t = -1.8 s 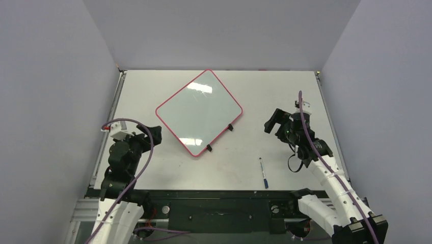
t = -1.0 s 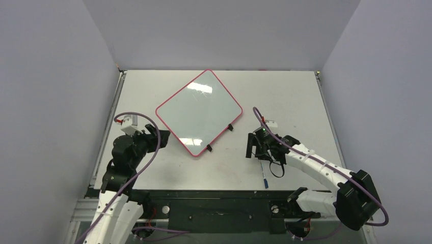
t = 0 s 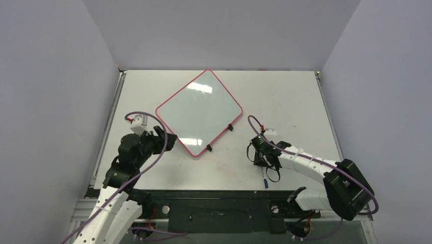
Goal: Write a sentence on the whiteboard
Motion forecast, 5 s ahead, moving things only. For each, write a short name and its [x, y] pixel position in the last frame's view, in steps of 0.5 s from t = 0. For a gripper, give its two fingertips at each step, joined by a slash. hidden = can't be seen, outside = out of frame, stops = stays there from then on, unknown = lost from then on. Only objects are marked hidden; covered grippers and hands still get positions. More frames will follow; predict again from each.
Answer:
white marker pen: [263, 171] [258, 164] [256, 153] [255, 139] [254, 126] stops
blue marker cap: [266, 183] [258, 176] [252, 164] [248, 151] [244, 137] stops
robot's left gripper: [165, 137]/[176, 135] [173, 138]/[185, 137] [182, 139]/[194, 139] [197, 138]/[209, 139] [216, 133]/[228, 137] [228, 128]/[241, 136] [234, 129]/[246, 140] [238, 131]/[247, 139] [237, 131]/[247, 140] [238, 132]/[249, 142] [238, 129]/[248, 137]
robot's right gripper: [258, 163]/[263, 163] [260, 161]/[262, 161] [259, 143]/[260, 144] [258, 128]/[260, 129] [260, 117]/[262, 118] [262, 113]/[263, 114] [259, 114]/[260, 116] stops

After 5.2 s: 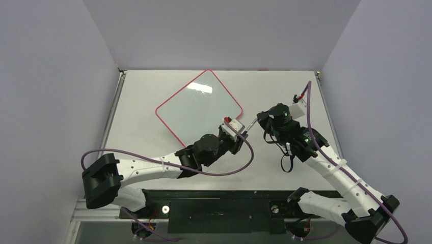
white marker pen: [252, 124] [248, 122] [240, 116] [238, 117] [238, 122] [238, 128] [239, 132] [239, 134] [242, 130] [247, 122] [260, 117]
blue marker cap: [243, 135] [239, 131] [228, 125] [225, 126] [225, 129] [224, 134] [225, 137] [223, 139] [221, 138] [217, 136] [215, 134]
robot's left gripper: [243, 129]/[247, 134] [242, 129]/[244, 131] [227, 120]/[228, 122] [227, 129]/[228, 131] [228, 131]/[229, 133] [227, 136]/[227, 138] [226, 138]/[226, 140] [225, 141]/[225, 143] [225, 142]/[225, 144] [224, 138]/[224, 140] [217, 132]/[218, 134]
robot's right gripper: [259, 115]/[260, 117] [252, 114]/[260, 120] [245, 113]/[255, 116] [229, 126]/[235, 122] [227, 129]/[231, 126] [228, 122]/[232, 119] [226, 130]/[228, 128] [226, 136]/[228, 134] [226, 137]/[227, 136] [231, 132]/[231, 131] [256, 114]/[257, 114]

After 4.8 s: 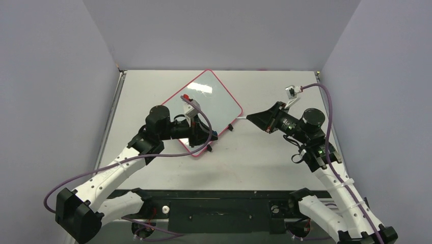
red-framed whiteboard: [199, 113] [199, 113] [199, 113] [199, 113] [199, 113] [199, 113] [199, 113] [199, 113] [201, 114] [207, 116] [220, 121]
white marker pen: [249, 118] [273, 116] [291, 117] [294, 117] [291, 118] [287, 119] [284, 119] stops
blue marker cap: [215, 134] hidden hidden hidden hidden hidden [240, 152] stops
robot's left gripper: [217, 135]/[218, 136] [230, 142]/[231, 143] [239, 150]/[241, 151] [239, 148]/[245, 151] [234, 136]/[244, 143] [184, 107]/[197, 109] [163, 96]/[175, 95] [168, 85]/[178, 83] [180, 92]/[187, 90] [194, 93]/[200, 93] [210, 98]/[214, 100]
robot's right gripper: [247, 116]/[249, 116] [270, 113]/[272, 114] [290, 114]/[292, 115] [291, 114]/[293, 116] [290, 114]/[292, 116] [287, 114]/[289, 115] [279, 115]/[281, 116] stops

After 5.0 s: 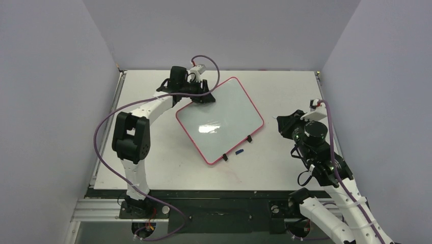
red-framed whiteboard: [220, 121] [228, 125] stops
white marker pen: [281, 120] [282, 121] [282, 121] [268, 122] [243, 123] [216, 124] [205, 124] [203, 123] [204, 123] [209, 129] [211, 129]
robot's left gripper: [210, 99]/[215, 100] [216, 105]/[222, 108] [196, 92]/[204, 93] [199, 106]/[204, 106] [204, 111]/[206, 110] stops
robot's right gripper: [278, 117]/[281, 118] [279, 118]/[281, 118] [278, 118]/[281, 119] [264, 120]/[266, 120] [238, 121]/[240, 120] [210, 123]/[212, 122] [198, 123]/[199, 121] [198, 120]/[200, 119] [200, 120]/[202, 119] [206, 129]/[208, 128] [207, 126]/[209, 125]

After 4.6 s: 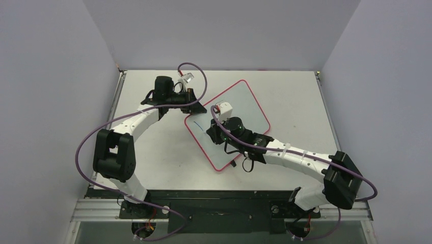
white marker pen: [211, 131] [211, 128] [211, 124] [212, 120] [211, 119] [211, 117] [211, 117] [216, 122] [220, 124] [221, 117] [219, 116]
robot's right gripper: [208, 131]/[210, 130] [206, 124]/[208, 123] [203, 125]/[205, 124] [208, 118]/[210, 117] [208, 117]/[210, 116] [206, 114]/[208, 113] [207, 115]/[209, 114] [213, 122]/[215, 121] [216, 121]/[219, 120] [218, 112]/[220, 112] [214, 112]/[215, 112]

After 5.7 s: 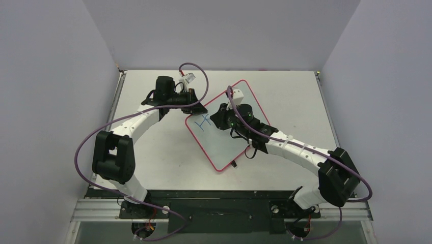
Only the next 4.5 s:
white marker pen: [215, 118] [221, 117] [218, 114] [217, 115] [223, 109] [225, 107] [224, 109] [225, 114] [227, 121] [227, 113]
robot's right gripper: [212, 117]/[214, 116] [218, 116]/[220, 115] [214, 111]/[216, 111] [212, 114]/[214, 114] [222, 106]/[224, 106] [219, 105]/[221, 105] [218, 106]/[221, 105] [221, 112]/[223, 111] [224, 122]/[226, 122] [222, 108]/[224, 108]

